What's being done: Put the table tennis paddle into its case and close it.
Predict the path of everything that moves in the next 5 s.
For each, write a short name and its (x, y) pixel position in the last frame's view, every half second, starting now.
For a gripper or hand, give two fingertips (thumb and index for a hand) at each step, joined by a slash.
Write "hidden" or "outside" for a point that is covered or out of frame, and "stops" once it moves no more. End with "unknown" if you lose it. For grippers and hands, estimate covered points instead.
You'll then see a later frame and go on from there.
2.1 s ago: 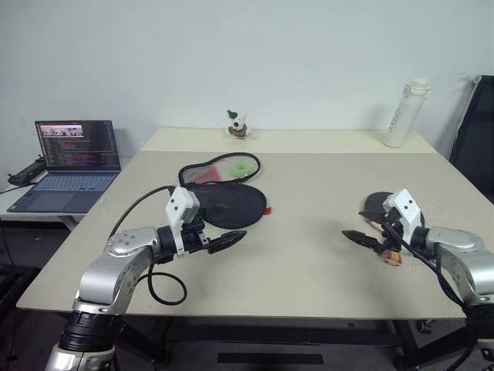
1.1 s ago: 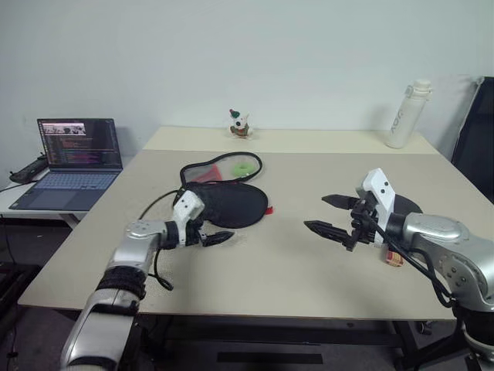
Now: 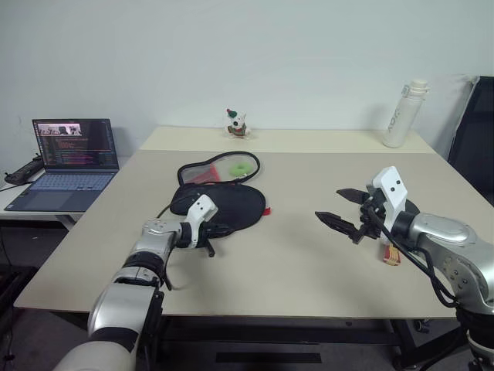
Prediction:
black and red paddle case: (222, 192) (222, 192) (222, 192) (221, 192) (219, 191) (261, 195) (259, 199) stops
green ring zipper pull: (241, 169) (241, 169) (241, 169) (241, 169) (241, 169) (251, 176) (246, 177) stops
left gripper: (235, 230)/(233, 227) (264, 229)/(261, 222) (244, 241)/(241, 240) (241, 235)/(239, 233) (237, 226)/(235, 224) (306, 222)/(303, 218) (286, 233)/(276, 222) (232, 218)/(222, 206) stops
right gripper: (315, 213)/(336, 192) (322, 214)/(344, 193) (306, 227)/(324, 201) (309, 224)/(327, 198) (314, 218)/(333, 194) (316, 216)/(337, 194) (317, 216)/(340, 198) (297, 223)/(317, 204) (290, 223)/(310, 204) (283, 223)/(304, 202) (276, 222)/(298, 199)

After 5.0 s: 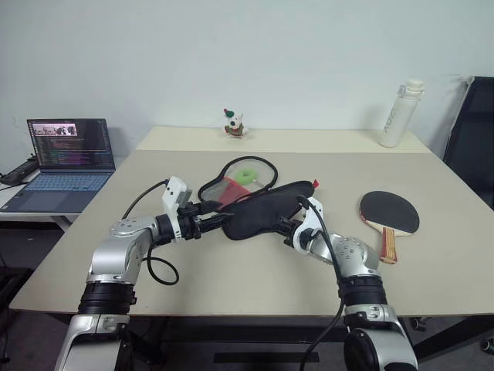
black and red paddle case: (258, 198) (273, 201) (286, 203) (292, 204) (290, 203) (289, 203) (292, 204) (295, 203) stops
green ring zipper pull: (246, 177) (256, 180) (265, 183) stops
left gripper: (235, 215)/(222, 204) (241, 218)/(229, 205) (247, 221)/(236, 207) (249, 220)/(238, 205) (248, 215)/(236, 201) (248, 214)/(237, 200) (249, 214)/(239, 200) (251, 215)/(240, 201) (252, 216)/(241, 201) (255, 214)/(244, 198) (261, 210)/(251, 194)
right gripper: (276, 222)/(298, 199) (304, 220)/(321, 205) (326, 216)/(334, 211) (321, 223)/(332, 213) (296, 226)/(315, 205) (287, 226)/(302, 212) (307, 226)/(313, 222) (327, 221)/(331, 216) (334, 219)/(339, 214) (342, 219)/(350, 212) (362, 229)/(377, 217)

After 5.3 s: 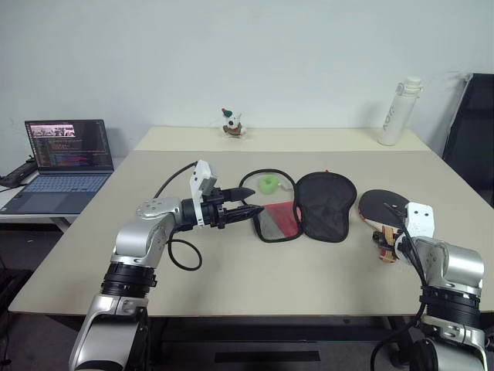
black and red paddle case: (298, 206) (298, 206) (298, 206) (298, 206) (298, 206) (298, 206) (298, 206) (298, 206) (300, 205) (319, 201) (329, 203)
table tennis paddle: (391, 220) (371, 209) (346, 195) (323, 186) (325, 194) (326, 198) stops
left gripper: (265, 208)/(255, 192) (261, 211)/(251, 195) (256, 214)/(246, 198) (250, 216)/(240, 200) (249, 215)/(239, 199) (249, 215)/(239, 199) (245, 214)/(236, 202) (238, 210)/(233, 206) (250, 211)/(247, 209) (303, 194)/(299, 191) (314, 189)/(310, 187)
right gripper: (374, 235)/(394, 220) (358, 229)/(374, 220) (340, 221)/(352, 215) (322, 216)/(332, 213) (322, 223)/(333, 220) (322, 227)/(334, 223) (320, 217)/(340, 212) (323, 212)/(345, 201) (331, 222)/(353, 207) (349, 226)/(373, 211) (356, 218)/(381, 209)

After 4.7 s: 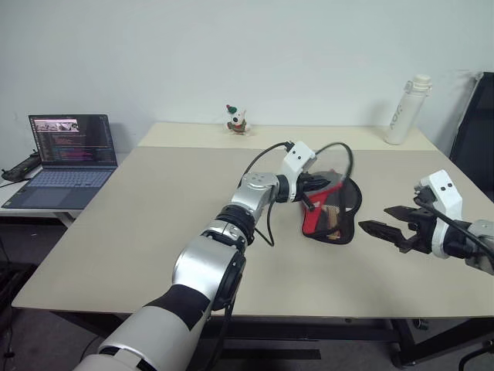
black and red paddle case: (330, 198) (329, 205) (327, 205) (315, 205) (301, 211) (289, 235) (299, 255) stops
table tennis paddle: (328, 199) (328, 199) (326, 199) (316, 199) (302, 206) (289, 228) (299, 245) stops
green ring zipper pull: hidden (269, 184) (267, 184) (261, 184) (255, 186) (259, 194) (264, 205) stops
left gripper: (331, 182)/(327, 179) (299, 192)/(296, 190) (262, 192)/(260, 190) (255, 195)/(253, 193) (242, 222)/(240, 220) (249, 247)/(247, 244) (246, 257)/(244, 254) (246, 256)/(244, 254) (244, 249)/(242, 247) (246, 221)/(237, 214) (259, 211)/(239, 200)
right gripper: (358, 223)/(384, 209) (352, 216)/(375, 206) (334, 215)/(354, 195) (319, 215)/(335, 203) (301, 224)/(310, 217) (294, 248)/(297, 245) (306, 269)/(309, 265) (312, 267)/(315, 264) (314, 241)/(321, 236) (281, 236)/(301, 222) (274, 244)/(295, 230)

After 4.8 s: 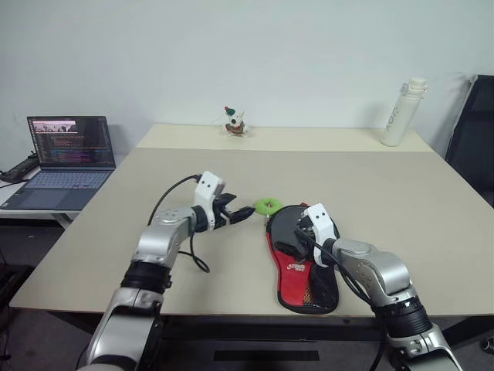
black and red paddle case: (302, 257) (302, 257) (302, 257) (302, 257) (302, 257) (302, 257) (302, 257) (301, 262) (300, 266) stops
table tennis paddle: (302, 247) (302, 247) (302, 247) (302, 247) (302, 247) (302, 247) (302, 247) (301, 252) (300, 257) stops
left gripper: (255, 209)/(237, 196) (264, 216)/(243, 206) (275, 213)/(254, 206) (262, 213)/(240, 206) (249, 202)/(233, 200) (254, 207)/(237, 194) (255, 212)/(238, 193) (255, 220)/(240, 199) (255, 223)/(240, 202) (250, 213)/(231, 197) (257, 211)/(237, 200)
right gripper: (274, 245)/(296, 230) (273, 243)/(295, 229) (274, 246)/(294, 230) (281, 240)/(304, 225) (283, 244)/(307, 229) (310, 235)/(331, 223) (321, 231)/(340, 218) (322, 234)/(335, 227) (322, 237)/(332, 233) (297, 234)/(316, 224) (286, 254)/(307, 238)

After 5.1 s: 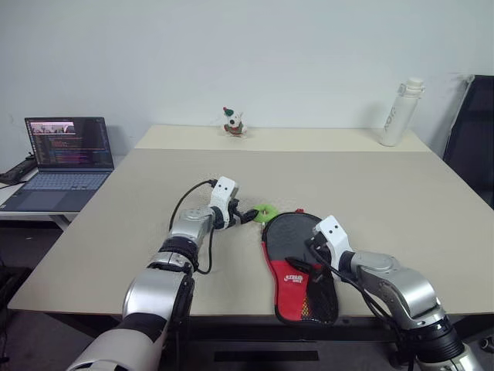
black and red paddle case: (300, 267) (300, 267) (300, 267) (300, 267) (302, 268) (306, 270) (307, 271) (310, 272) (311, 273) (312, 274) (307, 272)
table tennis paddle: (300, 257) (300, 257) (300, 257) (300, 257) (302, 258) (306, 260) (307, 261) (310, 263) (311, 264) (312, 265) (307, 263)
green ring zipper pull: (263, 213) (266, 213) (262, 211) (254, 199) hidden hidden hidden hidden hidden hidden hidden
left gripper: (259, 211)/(239, 201) (276, 220)/(255, 209) (269, 216)/(259, 210) (257, 202)/(252, 199) (285, 202)/(282, 199) (310, 207)/(307, 204) (316, 206)/(313, 203) (316, 207)/(313, 204) (321, 208)/(318, 205) (325, 208)/(322, 205) (325, 196)/(322, 192)
right gripper: (285, 259)/(306, 242) (284, 257)/(306, 240) (281, 252)/(300, 237) (278, 254)/(296, 239) (272, 264)/(291, 248) (262, 276)/(283, 260) (259, 280)/(279, 264) (279, 264)/(299, 250) (279, 265)/(298, 250) (279, 266)/(298, 251) (274, 263)/(293, 247)
human hand on the right: outside outside outside outside outside (49, 138)/(64, 155) (56, 140)/(69, 156) (68, 141)/(81, 157) (75, 143)/(94, 155) (81, 146)/(106, 153) (11, 139)/(49, 146)

